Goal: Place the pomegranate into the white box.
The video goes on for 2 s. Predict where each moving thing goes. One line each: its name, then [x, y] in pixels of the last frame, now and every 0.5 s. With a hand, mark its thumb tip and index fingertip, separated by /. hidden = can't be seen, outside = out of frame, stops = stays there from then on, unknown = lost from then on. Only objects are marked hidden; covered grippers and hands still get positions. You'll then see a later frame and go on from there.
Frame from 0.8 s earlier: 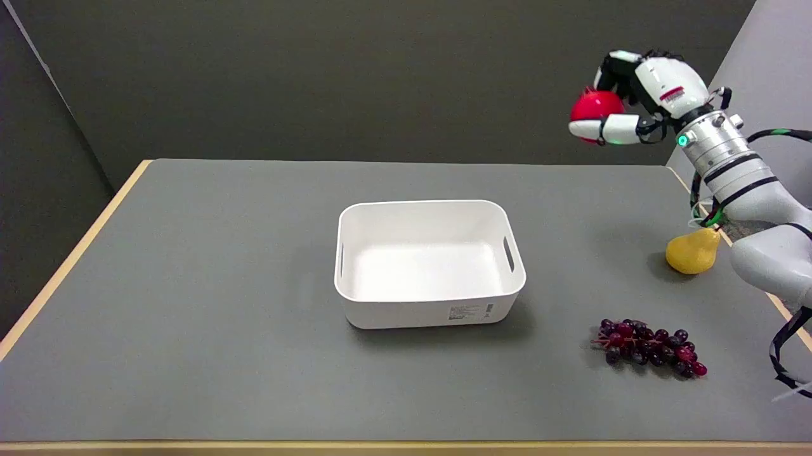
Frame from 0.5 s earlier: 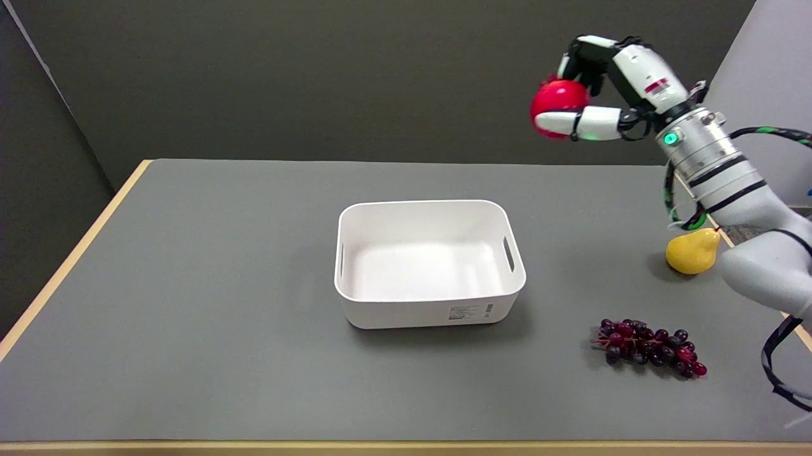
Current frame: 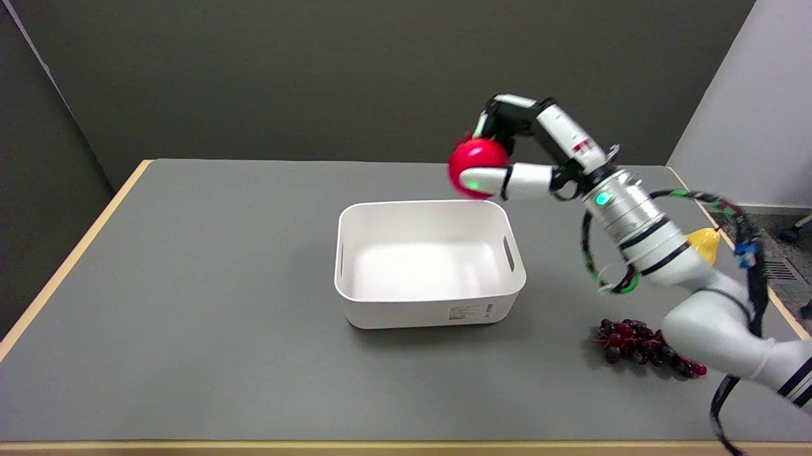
red pomegranate: [478, 168] [431, 209] [424, 213] [438, 209] [445, 244]
white robot hand: [462, 179]/[476, 137] [414, 218]/[429, 175] [401, 224]/[420, 181] [414, 222]/[419, 180] [426, 196]/[421, 142]

